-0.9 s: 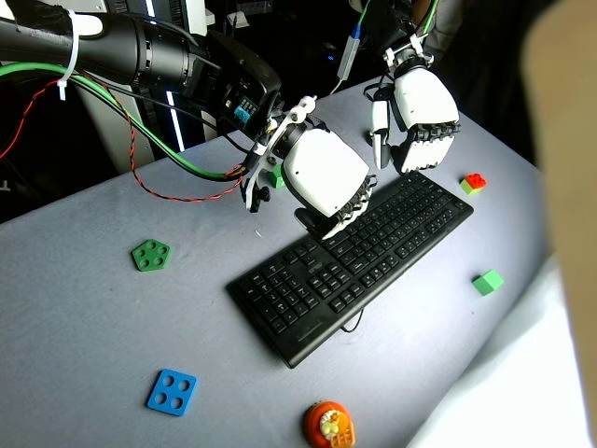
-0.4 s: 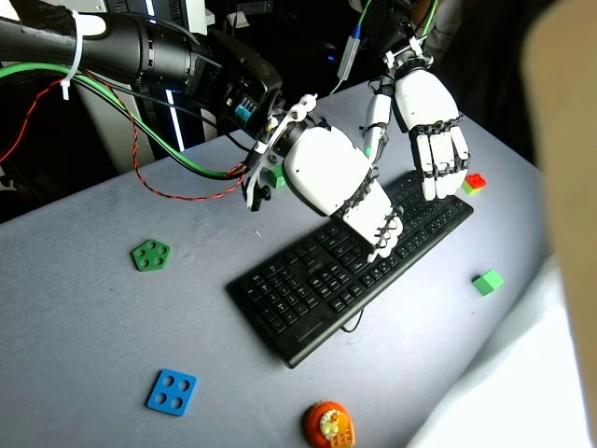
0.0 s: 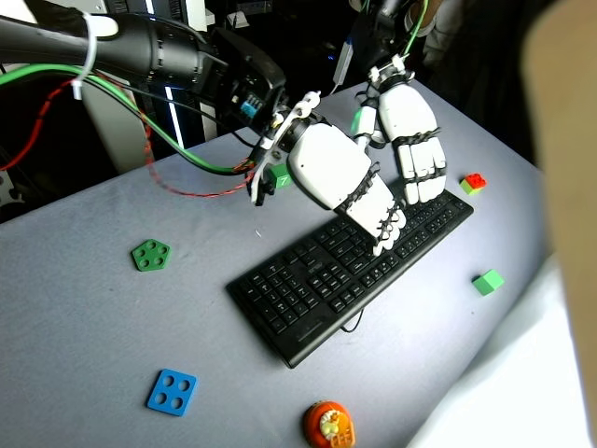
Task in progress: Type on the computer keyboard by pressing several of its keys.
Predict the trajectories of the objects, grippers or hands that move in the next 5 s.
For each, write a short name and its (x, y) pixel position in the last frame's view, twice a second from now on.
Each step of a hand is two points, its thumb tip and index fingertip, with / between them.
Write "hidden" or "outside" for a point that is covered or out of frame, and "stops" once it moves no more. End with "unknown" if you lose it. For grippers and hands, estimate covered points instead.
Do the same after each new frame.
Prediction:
left white robot hand: (347, 185)/(402, 225) (345, 193)/(389, 233) (347, 197)/(379, 234) (347, 196)/(376, 232) (352, 194)/(383, 230) (358, 191)/(391, 229) (356, 187)/(392, 225) (350, 181)/(387, 219) (347, 177)/(387, 211) (349, 175)/(388, 207) (351, 174)/(391, 204)
right white robot hand: (357, 159)/(412, 203) (350, 170)/(404, 210) (352, 173)/(398, 215) (355, 174)/(395, 217) (356, 175)/(396, 217) (357, 175)/(398, 217) (361, 177)/(405, 218) (368, 180)/(417, 219) (371, 183)/(422, 220) (376, 185)/(422, 217) (369, 188)/(412, 224)

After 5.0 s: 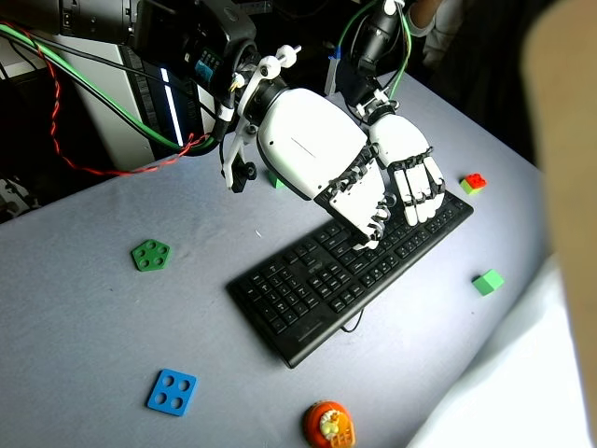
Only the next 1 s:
left white robot hand: (351, 174)/(391, 204) (350, 173)/(386, 205) (350, 171)/(378, 201)
right white robot hand: (369, 188)/(412, 224) (377, 174)/(426, 208) (379, 165)/(427, 184)

